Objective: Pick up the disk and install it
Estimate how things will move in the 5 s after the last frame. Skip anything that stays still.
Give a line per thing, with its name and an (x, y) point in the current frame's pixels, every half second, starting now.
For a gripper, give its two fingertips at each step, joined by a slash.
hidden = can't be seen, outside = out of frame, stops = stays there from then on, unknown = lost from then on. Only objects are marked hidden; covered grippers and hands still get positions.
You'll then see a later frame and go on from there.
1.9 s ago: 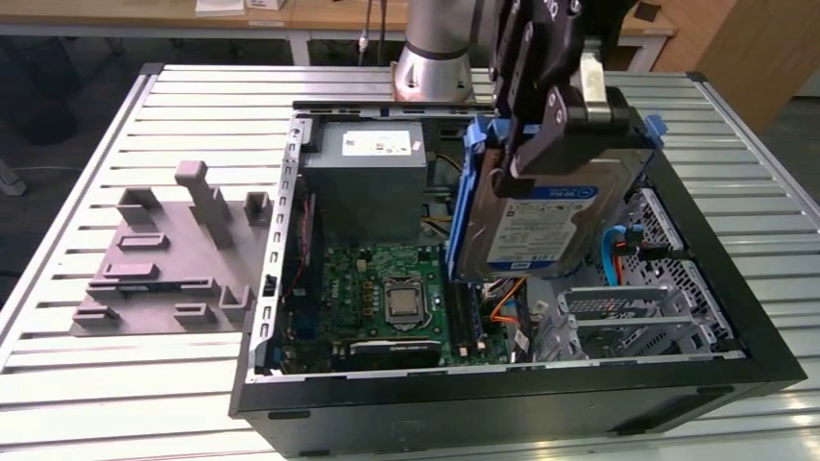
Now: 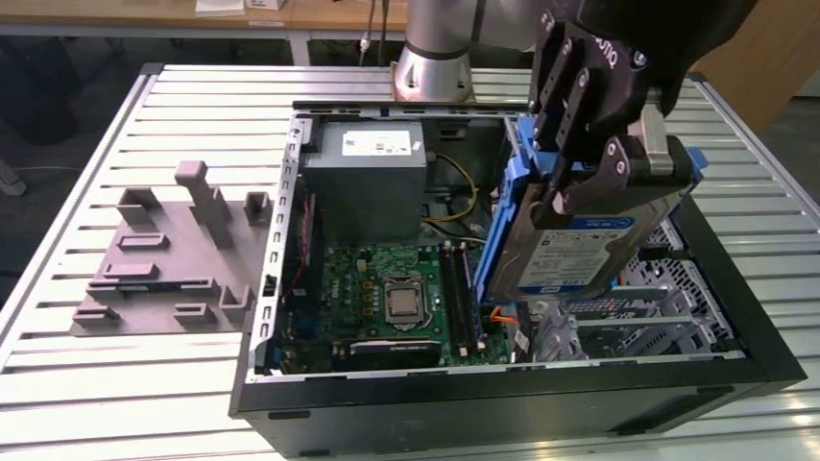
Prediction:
hard disk in blue caddy: (583, 225) (592, 226) (600, 227) (609, 227) (618, 228) (629, 228) (639, 228) (650, 228) (659, 228) (669, 228) (679, 229)
black Robotiq gripper: (550, 223)/(542, 201) (559, 223)/(551, 202) (569, 224)/(560, 202) (578, 225)/(569, 203) (588, 225)/(578, 204) (602, 225)/(591, 204) (614, 225)/(603, 204) (625, 225)/(614, 204) (636, 225)/(624, 204) (648, 226)/(635, 204) (659, 227)/(646, 205)

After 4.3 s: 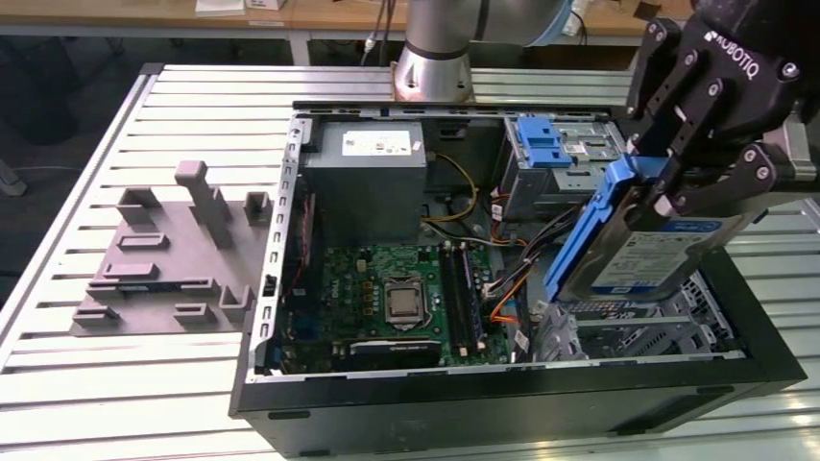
hard disk in blue caddy: (665, 228) (676, 229) (683, 230) (688, 231) (690, 234) (691, 237) (690, 239) (689, 242) (689, 245) stops
black Robotiq gripper: (643, 225)/(630, 204) (655, 226)/(642, 205) (664, 228)/(650, 206) (670, 230)/(656, 208) (672, 233)/(658, 211) (673, 235)/(659, 213) (674, 238)/(660, 216) (674, 241)/(660, 219) (673, 244)/(659, 222) (672, 247)/(658, 225) (670, 250)/(656, 228)

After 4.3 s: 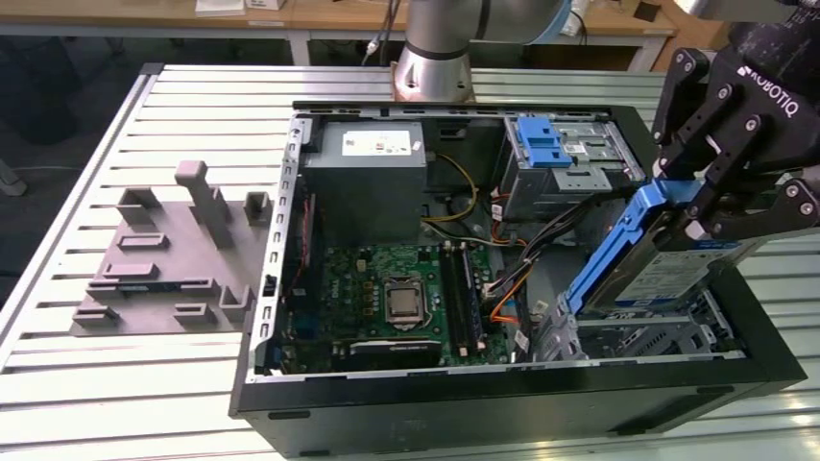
hard disk in blue caddy: (688, 247) (686, 249) (685, 252) (681, 256) (678, 260) (674, 264) (670, 269) (666, 274) (661, 279) (656, 283) (652, 288)
black Robotiq gripper: (673, 246)/(659, 224) (671, 249)/(657, 227) (669, 252)/(655, 230) (667, 255)/(653, 234) (664, 259)/(650, 238) (661, 263)/(648, 241) (658, 267)/(645, 246) (653, 272)/(641, 251) (648, 277)/(636, 256) (644, 282)/(632, 261) (639, 287)/(627, 267)

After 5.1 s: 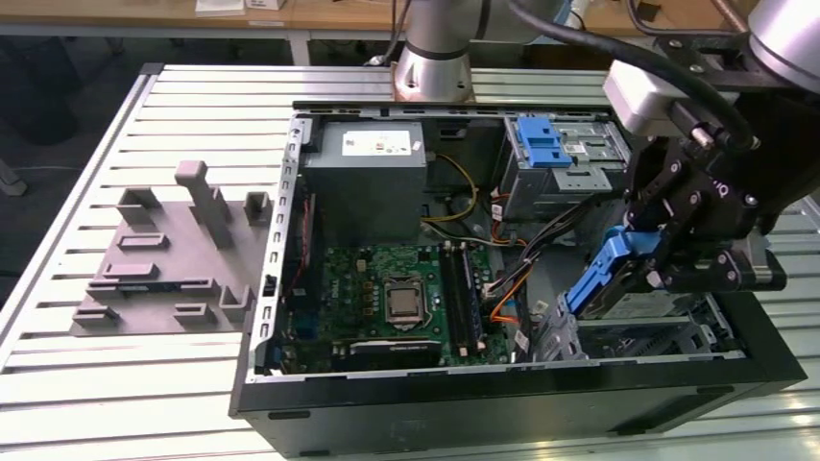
hard disk in blue caddy: (651, 289) (647, 293) (644, 296) (640, 300) (637, 303) (635, 305) (635, 306) (626, 315) (611, 332) stops
black Robotiq gripper: (638, 288)/(627, 268) (635, 292)/(624, 271) (632, 295)/(621, 275) (628, 299)/(618, 279) (625, 302)/(615, 283) (624, 303)/(614, 284) (623, 304)/(613, 284) (624, 308)/(612, 283) stops

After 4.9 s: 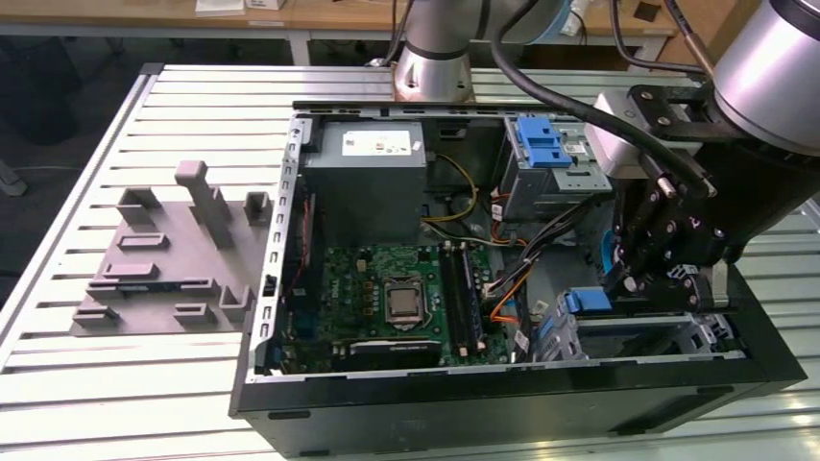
black Robotiq gripper: (629, 312)/(610, 282) (629, 312)/(610, 282) (629, 312)/(610, 282) (633, 309)/(615, 281) (638, 306)/(621, 281) (643, 302)/(627, 281) (650, 294)/(633, 275) (657, 285)/(640, 267) (663, 277)/(646, 260) (663, 271)/(646, 256) (664, 265)/(647, 251)

